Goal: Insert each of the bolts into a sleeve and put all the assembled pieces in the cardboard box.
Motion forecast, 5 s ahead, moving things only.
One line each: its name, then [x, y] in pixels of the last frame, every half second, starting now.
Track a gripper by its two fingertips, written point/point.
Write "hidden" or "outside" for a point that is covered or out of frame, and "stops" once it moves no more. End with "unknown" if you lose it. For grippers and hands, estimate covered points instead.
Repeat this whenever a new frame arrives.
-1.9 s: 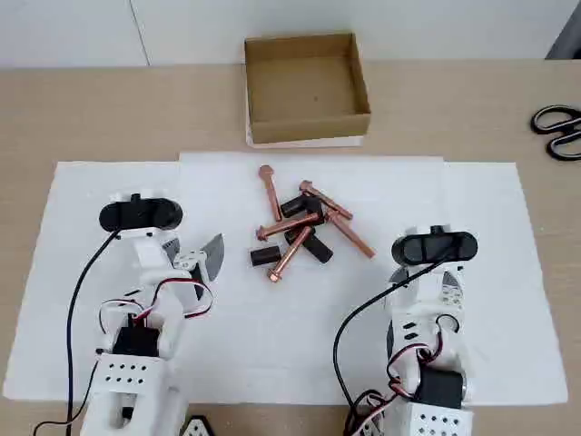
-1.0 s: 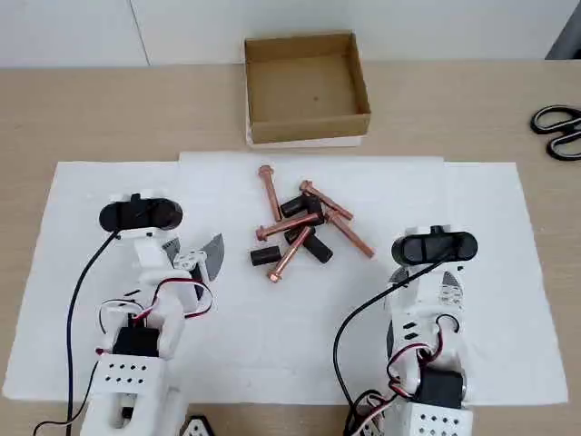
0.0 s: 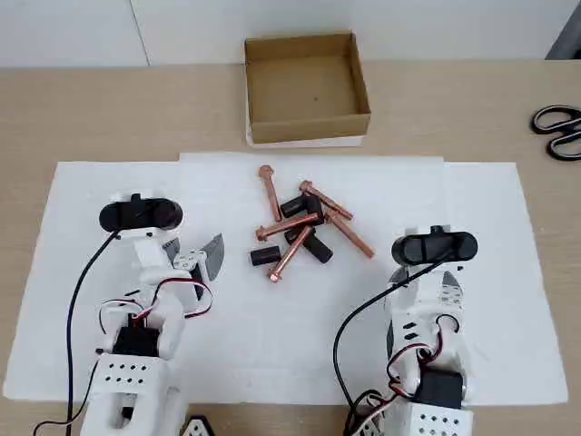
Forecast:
left gripper: [178, 238]/[221, 233] [178, 238]/[221, 233] [178, 238]/[221, 233] [178, 238]/[221, 233] [178, 238]/[221, 233] [177, 238]/[220, 233] [175, 237]/[218, 233] [172, 235]/[216, 232] [124, 211]/[176, 207] [84, 194]/[139, 188] [88, 209]/[139, 202]
right gripper: [401, 269]/[447, 271] [407, 264]/[459, 265] [433, 237]/[484, 231] [462, 233]/[522, 229] [482, 240]/[550, 241] [504, 243]/[575, 249] [483, 228]/[547, 234] [462, 213]/[519, 219] [475, 201]/[537, 207] [463, 209]/[521, 215] [406, 212]/[455, 207]

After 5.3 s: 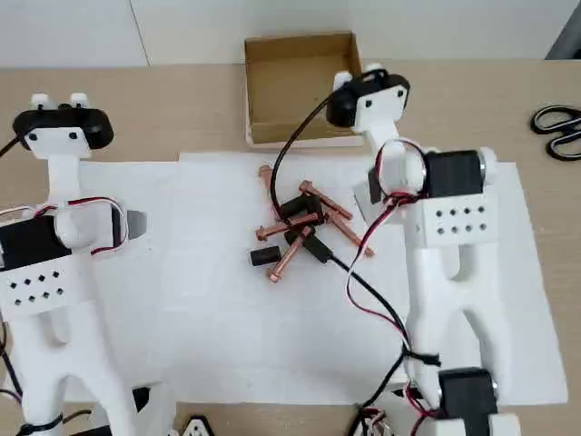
left gripper: [96, 222]/[145, 215] [103, 230]/[151, 224] [102, 228]/[150, 222] [102, 228]/[150, 222] [106, 236]/[154, 230] [107, 238]/[155, 232] [107, 238]/[154, 231] [107, 238]/[154, 231] [107, 238]/[154, 231] [107, 238]/[154, 231] [121, 235]/[168, 231]
right gripper: [367, 212]/[409, 199] [358, 187]/[399, 173] [362, 178]/[404, 166] [336, 182]/[376, 169] [281, 212]/[313, 190] [258, 247]/[282, 219] [255, 270]/[271, 238] [255, 275]/[267, 243] [257, 277]/[267, 244] [261, 274]/[264, 253] [299, 234]/[309, 220]

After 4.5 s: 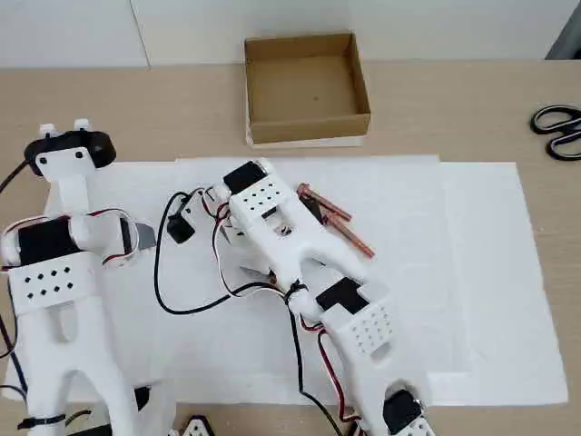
left gripper: [107, 238]/[154, 231] [121, 235]/[168, 231] [134, 232]/[181, 232] [198, 221]/[237, 228] [247, 234]/[281, 246] [263, 253]/[294, 266] [267, 258]/[296, 273] [271, 260]/[287, 271] [272, 260]/[285, 270] [273, 260]/[285, 270] [268, 252]/[277, 263]
right gripper: [261, 274]/[264, 253] [299, 234]/[309, 220] [337, 194]/[354, 187] [399, 215]/[418, 210] [428, 230]/[446, 225] stops

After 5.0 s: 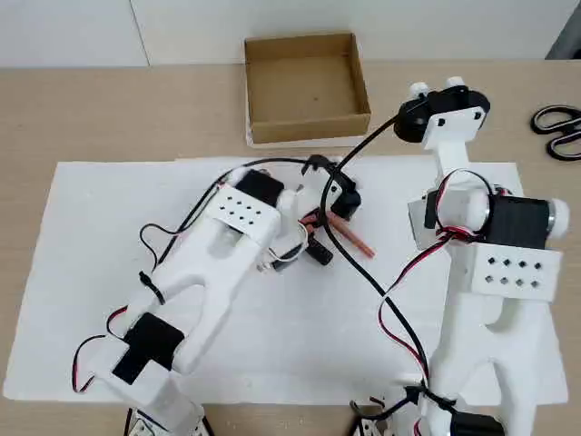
copper bolt: [282, 249] [257, 246] [231, 243] [227, 245] [227, 246] [227, 247] stops
left gripper: [268, 252]/[277, 263] [241, 245]/[246, 257] [214, 238]/[215, 251] [209, 238]/[209, 251] [210, 236]/[210, 249] [214, 198]/[222, 216] [195, 199]/[226, 198] [207, 230]/[241, 212] [205, 252]/[233, 232] [203, 260]/[226, 242] [205, 261]/[223, 245]

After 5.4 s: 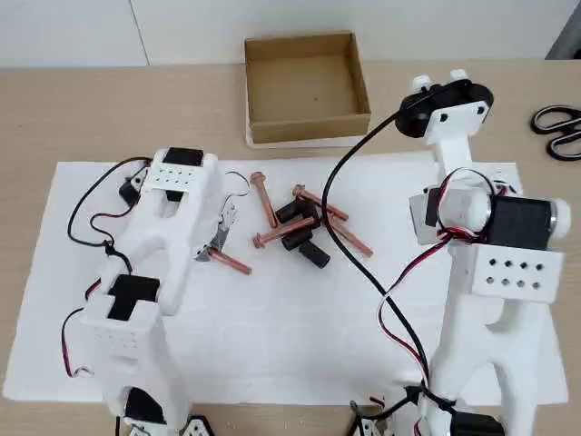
black sleeve: hidden hidden hidden hidden hidden [446, 212] hidden hidden hidden [375, 214] [330, 230]
copper bolt: [224, 259] [204, 248] [205, 256] [206, 258] [207, 239] [203, 203] [193, 198] [190, 203] [195, 200] [202, 182] [239, 125]
left gripper: [206, 261]/[218, 249] [197, 235]/[210, 234] [201, 244]/[215, 247] [203, 246]/[217, 252] [204, 225]/[218, 231] [198, 186]/[214, 191] [188, 178]/[205, 182] [184, 182]/[202, 186] [188, 179]/[205, 181] [192, 162]/[209, 160] [230, 111]/[249, 113]
right gripper: [429, 225]/[448, 221] [429, 225]/[448, 221] [429, 225]/[448, 221] [429, 225]/[448, 221] [432, 216]/[451, 212] [436, 215]/[458, 211] [434, 242]/[456, 238] [431, 253]/[452, 249] [412, 237]/[434, 236] [362, 212]/[385, 212] [318, 230]/[341, 224]

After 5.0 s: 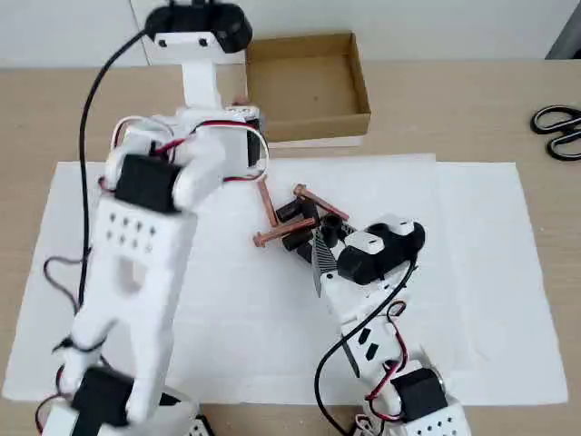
black sleeve: [330, 230] [326, 233] [310, 241] [304, 245] [301, 248] stops
copper bolt: [239, 125] [236, 156] [261, 174] [284, 189] [289, 194] [290, 198] [291, 203] [293, 207] [294, 214] [295, 219] [298, 227]
left gripper: [230, 111]/[249, 113] [226, 143]/[248, 144] [252, 159]/[272, 161] [275, 174]/[296, 177] [281, 178]/[302, 181] [282, 183]/[303, 185] [283, 188]/[304, 191] [285, 191]/[306, 196] [286, 199]/[306, 204] [287, 205]/[307, 210] [291, 212]/[311, 217]
right gripper: [318, 230]/[341, 224] [313, 233]/[337, 228] [297, 242]/[321, 235] [290, 247]/[314, 239] [289, 252]/[311, 242] [288, 254]/[310, 243] stops

